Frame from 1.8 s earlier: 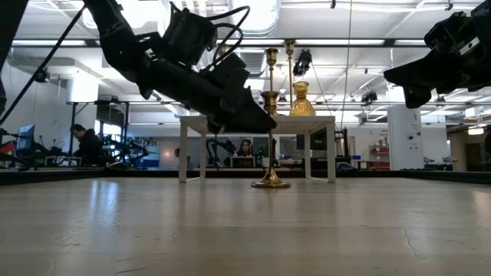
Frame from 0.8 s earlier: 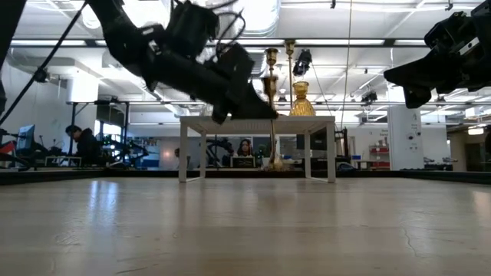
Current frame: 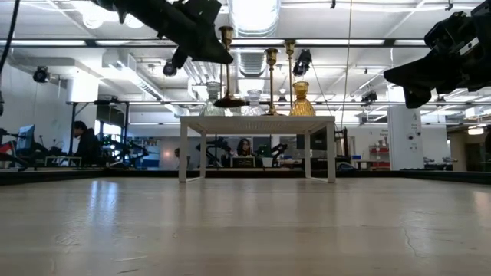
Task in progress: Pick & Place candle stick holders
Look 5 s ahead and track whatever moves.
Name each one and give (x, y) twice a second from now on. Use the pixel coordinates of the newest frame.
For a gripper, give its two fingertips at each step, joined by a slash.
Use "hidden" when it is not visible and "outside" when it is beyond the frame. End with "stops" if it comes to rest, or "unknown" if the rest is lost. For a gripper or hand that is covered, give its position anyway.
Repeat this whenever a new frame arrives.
brass candlestick holder: (229, 67) (235, 75) (240, 81) stops
robot's left gripper: (230, 51)/(231, 50) (243, 53)/(244, 52) (243, 67)/(243, 67) (243, 71)/(244, 70) (243, 71)/(243, 71) (242, 72)/(242, 72) (240, 74)/(241, 73) (238, 78)/(242, 76) (237, 78)/(243, 75) (234, 77)/(242, 72) (222, 57)/(229, 49)

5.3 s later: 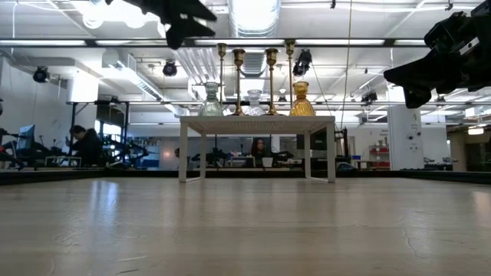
robot's left gripper: (215, 29)/(216, 16) outside outside (109, 28)/(86, 17) (105, 37)/(81, 34) (117, 55)/(102, 48) (123, 65)/(109, 58) (123, 64)/(109, 60) (123, 67)/(109, 55) stops

